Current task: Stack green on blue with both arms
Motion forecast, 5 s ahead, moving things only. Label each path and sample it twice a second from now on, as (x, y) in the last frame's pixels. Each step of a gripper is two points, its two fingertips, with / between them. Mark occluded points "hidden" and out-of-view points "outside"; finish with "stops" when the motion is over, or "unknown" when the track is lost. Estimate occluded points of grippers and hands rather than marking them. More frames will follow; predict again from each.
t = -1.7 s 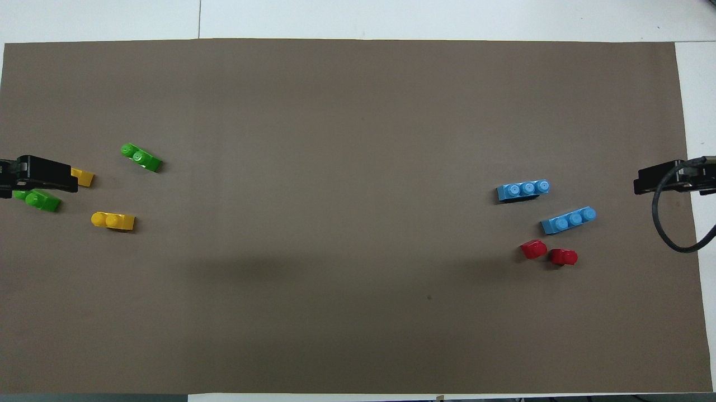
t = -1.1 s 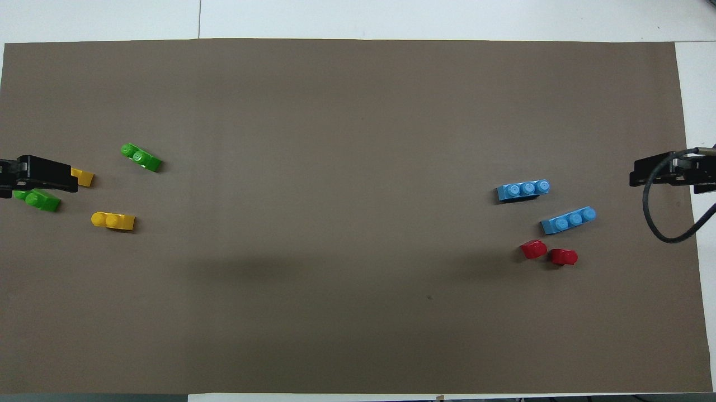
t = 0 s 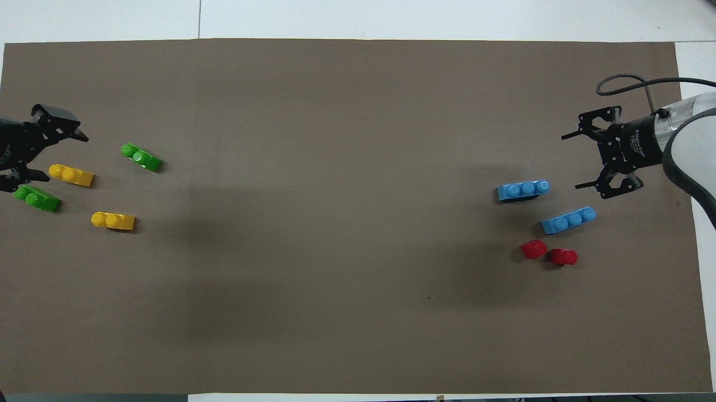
green brick: (141, 157) (141, 157) (141, 157) (141, 157) (141, 157) (141, 156) (134, 149) (185, 151) (260, 160) (292, 176) hidden
blue brick: (524, 191) (524, 191) (524, 191) (524, 191) (524, 191) (527, 190) (476, 166) (378, 182) (337, 201) (338, 206) (340, 207)
robot's left gripper: (91, 133)/(60, 171) (113, 130)/(93, 169) (126, 124)/(108, 161) (135, 130)/(119, 165) (140, 136)/(125, 167) (138, 145)/(132, 158) (127, 135)/(119, 149) (173, 139)/(165, 155) (254, 149)/(251, 166) (294, 173)/(293, 189) (310, 187)/(310, 202)
robot's right gripper: (573, 187)/(561, 144) (559, 197)/(547, 157) (547, 201)/(537, 163) (543, 207)/(533, 169) (540, 209)/(532, 175) (535, 196)/(531, 182) (509, 167)/(504, 152) (377, 186)/(375, 170) (349, 209)/(349, 194) (352, 215)/(352, 201) (351, 214)/(352, 200)

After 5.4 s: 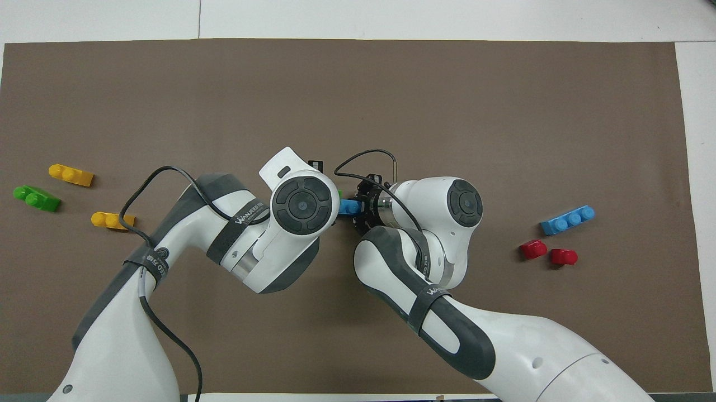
robot's left gripper: (316, 187)/(316, 202) (323, 191)/(322, 207) (322, 196)/(321, 211) (313, 188)/(309, 216) (244, 147)/(231, 190) (171, 130)/(137, 168) (120, 136)/(67, 156) (100, 162)/(41, 170) (87, 171)/(23, 177) (86, 167)/(23, 170) (87, 163)/(27, 167)
robot's right gripper: (351, 214)/(352, 200) (351, 214)/(352, 200) (351, 215)/(352, 201) (354, 217)/(355, 195) (388, 213)/(391, 176) (484, 203)/(463, 166) (598, 198)/(553, 182) (669, 216)/(612, 210) (699, 204)/(637, 198) (708, 187)/(645, 180) (709, 186)/(646, 180)

